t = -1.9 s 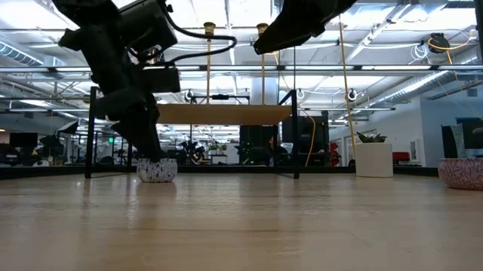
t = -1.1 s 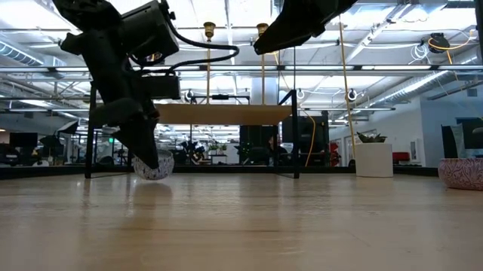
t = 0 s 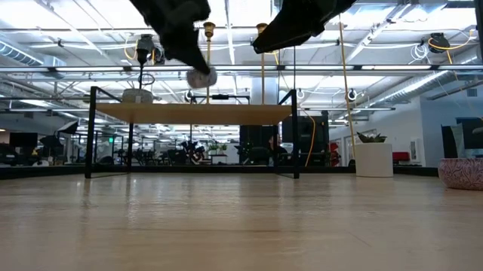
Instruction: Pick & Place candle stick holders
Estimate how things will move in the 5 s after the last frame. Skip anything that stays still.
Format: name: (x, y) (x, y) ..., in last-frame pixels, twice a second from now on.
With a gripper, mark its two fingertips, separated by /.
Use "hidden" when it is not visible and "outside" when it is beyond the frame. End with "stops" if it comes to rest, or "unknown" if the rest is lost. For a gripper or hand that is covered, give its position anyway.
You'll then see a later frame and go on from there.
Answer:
white and purple patterned candle holder: (202, 77) (199, 96) (199, 97) (203, 98) stops
pink patterned candle holder: (466, 173) (466, 173) (466, 173) (466, 173) (466, 173) (466, 173) (466, 173) (466, 173) (466, 173) (450, 166) (423, 154)
robot's left gripper: (208, 70)/(208, 70) (207, 91)/(208, 90) (208, 93)/(209, 92) (211, 91)/(212, 90) (215, 82)/(218, 81) (195, 35)/(193, 32) (168, 45)/(168, 45) (140, 38)/(139, 38) (153, 37)/(152, 36) (155, 32)/(155, 32) (155, 33)/(154, 32)
robot's right gripper: (253, 41)/(256, 46) (253, 41)/(256, 46) (253, 41)/(256, 46) (253, 41)/(256, 46) (253, 41)/(256, 46) (273, 51)/(274, 57) (326, 55)/(326, 66) (401, 86)/(397, 96) (465, 138)/(457, 145) (470, 164)/(463, 166) (447, 159)/(447, 159)

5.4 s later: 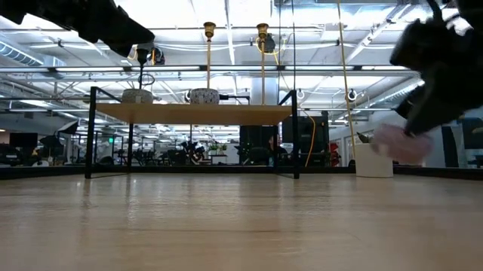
pink patterned candle holder: (402, 144) (330, 81) (275, 35) (263, 82) (264, 88) (266, 94) (267, 99) stops
robot's left gripper: (154, 37)/(153, 36) (154, 37)/(153, 35) (154, 36)/(153, 34) (154, 36)/(153, 34) (154, 37)/(152, 35) (154, 37)/(153, 35) (156, 32)/(154, 30) (141, 13)/(140, 11) (112, 14)/(110, 12) (102, 20)/(100, 19) (112, 37)/(110, 36)
robot's right gripper: (407, 126)/(407, 126) (330, 65)/(330, 65) (273, 18)/(273, 18) (255, 71)/(255, 71) (258, 83)/(258, 83) (259, 86)/(260, 87) (257, 71)/(260, 74) (285, 16)/(285, 20) (322, 18)/(320, 23) (353, 16)/(350, 22) (364, 37)/(360, 42)

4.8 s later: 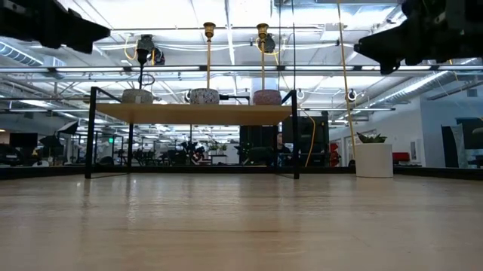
robot's left gripper: (110, 31)/(108, 30) (114, 46)/(112, 45) (114, 59)/(112, 58) (113, 66)/(111, 65) stops
robot's right gripper: (361, 31)/(357, 37) (367, 51)/(363, 55) stops

